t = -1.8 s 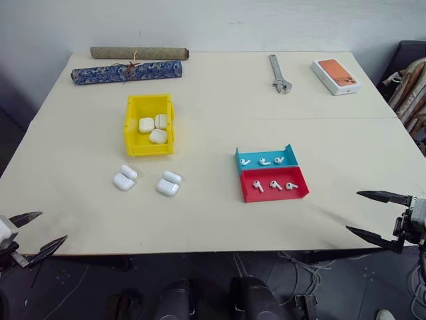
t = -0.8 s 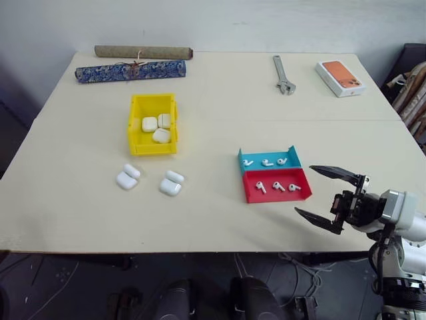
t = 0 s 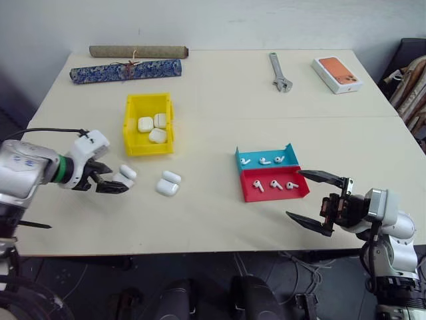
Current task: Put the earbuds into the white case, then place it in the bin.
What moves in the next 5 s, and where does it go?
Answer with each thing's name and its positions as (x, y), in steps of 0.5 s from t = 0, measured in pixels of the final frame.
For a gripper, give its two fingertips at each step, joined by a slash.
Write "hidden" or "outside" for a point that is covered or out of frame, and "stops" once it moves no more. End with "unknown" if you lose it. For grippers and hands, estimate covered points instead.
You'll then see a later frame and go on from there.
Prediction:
white earbud charging case: (124, 177) (126, 173) (124, 170) (173, 187) (215, 196) (217, 197) (216, 200) (216, 201) (216, 201) (215, 202) (217, 195)
white earbud: (292, 185) (293, 186) (294, 186) (301, 189) (298, 187) (301, 188) (298, 187) (298, 187) (298, 187) (299, 188) (293, 175)
white earbud: (279, 159) (281, 160) (282, 160) (290, 162) (286, 161) stops
left gripper: (113, 171)/(129, 189) (118, 170)/(132, 185) (117, 169)/(130, 181) (172, 181)/(183, 207) (212, 184)/(227, 216) (213, 186)/(228, 217) (213, 190)/(227, 220) (213, 191)/(227, 221) (213, 191)/(227, 221) (213, 191)/(227, 221) (214, 183)/(228, 214)
right gripper: (297, 171)/(286, 211) (297, 170)/(283, 211) (298, 169)/(283, 211) (332, 172)/(313, 206) (372, 197)/(348, 223) (323, 187)/(314, 213) (295, 178)/(295, 197) (296, 180)/(296, 196) (297, 183)/(298, 195) (298, 185)/(299, 193) (291, 171)/(292, 179)

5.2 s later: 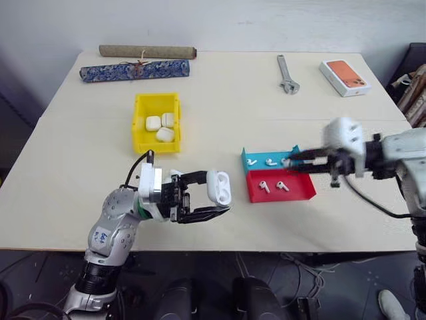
white earbud charging case: (219, 188) (228, 169) (231, 165) (232, 171) (216, 177) (196, 179) (197, 178) (198, 180) stops
white earbud: (287, 163) (258, 131) (238, 153) (238, 161) (220, 171) (199, 173) (199, 171) (200, 173) stops
left gripper: (216, 176)/(230, 208) (226, 160)/(241, 192) (228, 158)/(244, 191) (230, 163)/(244, 195) (214, 170)/(228, 198) (194, 174)/(208, 197) (195, 173)/(209, 195) (196, 175)/(210, 197) stops
right gripper: (286, 158)/(286, 168) (258, 121)/(254, 136) (237, 143)/(234, 158) (238, 152)/(236, 167) (304, 139)/(292, 183) (399, 185)/(374, 207) (303, 142)/(300, 161) (286, 148)/(288, 159) (283, 152)/(284, 161) (280, 155)/(281, 163) (279, 156)/(280, 163)

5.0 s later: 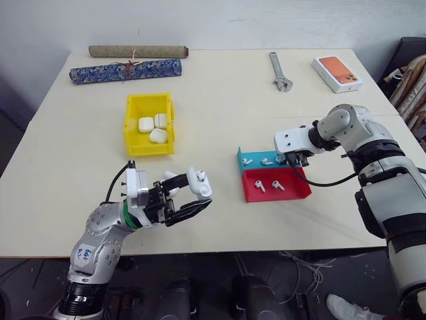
white earbud charging case: (199, 183) (198, 183) (200, 167) (225, 147) (226, 149) (222, 153) (223, 161) (224, 171) (222, 175) (187, 153) (152, 130)
white earbud: (201, 176) (200, 176) (202, 160) (226, 140) (229, 141) (225, 146) hidden hidden hidden hidden hidden
white earbud: (280, 159) (280, 159) (287, 109) (238, 138) (232, 147) (228, 157) hidden hidden hidden hidden hidden
left gripper: (196, 177)/(212, 199) (196, 177)/(212, 199) (198, 160)/(214, 185) (222, 141)/(238, 166) (224, 143)/(240, 167) (220, 147)/(236, 171) (222, 154)/(234, 178) (223, 163)/(231, 187) (222, 166)/(228, 189) (186, 134)/(201, 151) (151, 102)/(174, 113)
right gripper: (279, 156)/(280, 163) (278, 157)/(280, 162) (286, 104)/(283, 113) (236, 134)/(236, 143) (233, 143)/(231, 153) (230, 149)/(230, 160) (234, 161)/(235, 174) (232, 168)/(233, 175) (241, 171)/(241, 173) (287, 157)/(271, 173) (333, 144)/(302, 174)

